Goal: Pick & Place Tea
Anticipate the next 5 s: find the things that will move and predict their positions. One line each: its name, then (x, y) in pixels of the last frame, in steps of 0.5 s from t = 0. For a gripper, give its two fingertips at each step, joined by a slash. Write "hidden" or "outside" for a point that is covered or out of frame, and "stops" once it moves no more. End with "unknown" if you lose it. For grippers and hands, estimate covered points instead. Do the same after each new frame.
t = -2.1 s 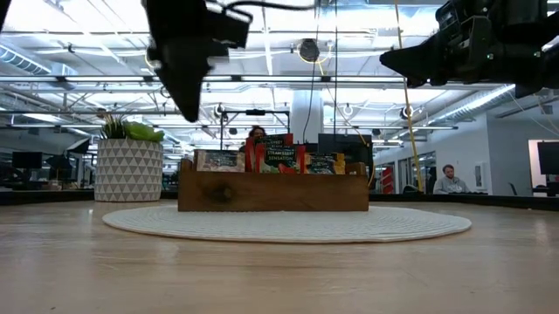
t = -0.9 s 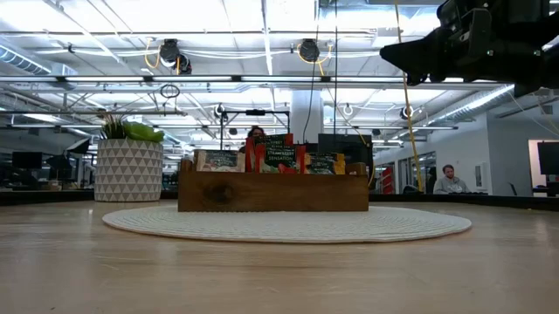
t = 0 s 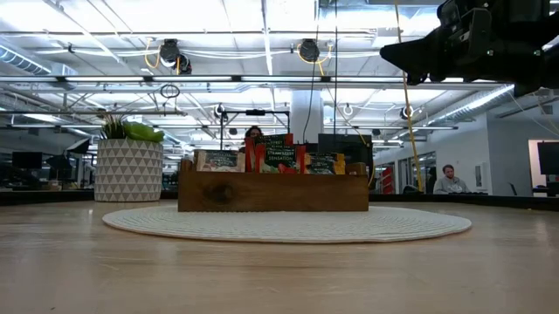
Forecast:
tan cinnamon tea packet: hidden hidden hidden hidden (5, 219) (0, 225) (0, 225) (0, 222) (15, 201) (89, 113) (159, 51)
robot's left gripper: outside outside outside outside outside outside outside outside outside (5, 198)/(6, 197) (168, 20)/(168, 19)

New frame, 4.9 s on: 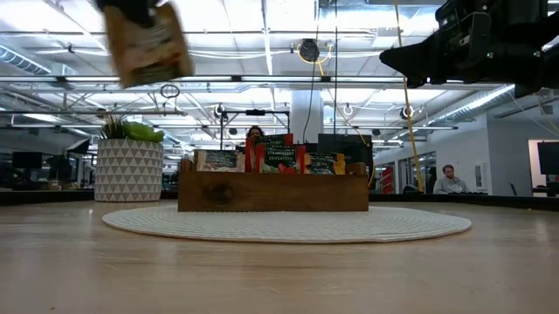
tan cinnamon tea packet: (148, 43) (203, 85) (217, 128) (211, 149) (213, 152) (215, 154) (216, 154) (218, 173) stops
robot's left gripper: (152, 33)/(152, 31) (215, 51)/(215, 50) (211, 109)/(211, 108) (210, 142)/(210, 139) (215, 144)/(216, 131) (223, 93)/(221, 78) (225, 111)/(225, 111) (219, 160)/(219, 160) (219, 153)/(219, 153) (176, 108)/(175, 107) outside
robot's right gripper: (377, 55)/(377, 55) (376, 64)/(376, 64) (377, 76)/(377, 76) (377, 78)/(377, 78) (377, 77)/(377, 77) (377, 78)/(377, 78) (373, 86)/(373, 86) (373, 84)/(373, 84) (373, 86)/(373, 86) (373, 85)/(373, 85) (373, 81)/(373, 81)

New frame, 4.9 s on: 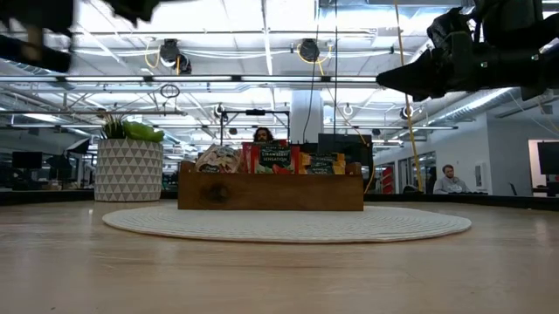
tan tea packet with barcode: hidden hidden (92, 221) (66, 223) (59, 225) (62, 225) (91, 202) (176, 106) (227, 107) (221, 141) (214, 155)
robot's left gripper: (4, 28)/outside outside (96, 261)/(97, 260) (243, 175)/(242, 175) (78, 183)/(42, 182) (74, 236)/(35, 243) (35, 256)/(30, 257) (159, 111)/(158, 111) (219, 98)/(218, 98) (214, 127)/(214, 128) (203, 156)/(202, 157)
robot's right gripper: (373, 79)/(373, 79) (375, 96)/(375, 96) (378, 86)/(378, 86) (374, 94)/(374, 94) (366, 103)/(366, 103) stops

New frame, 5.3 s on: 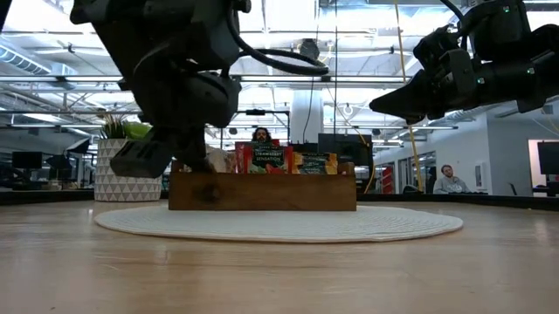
robot's left gripper: (202, 167)/(199, 172) (229, 125)/(223, 141) (198, 44)/(208, 42) (168, 79)/(164, 68) (132, 78)/(124, 67) (133, 86)/(126, 75) stops
robot's right gripper: (366, 106)/(366, 106) (366, 106)/(366, 106) (369, 92)/(369, 92) (393, 69)/(393, 69) (420, 93)/(420, 93) (424, 96)/(424, 96) stops

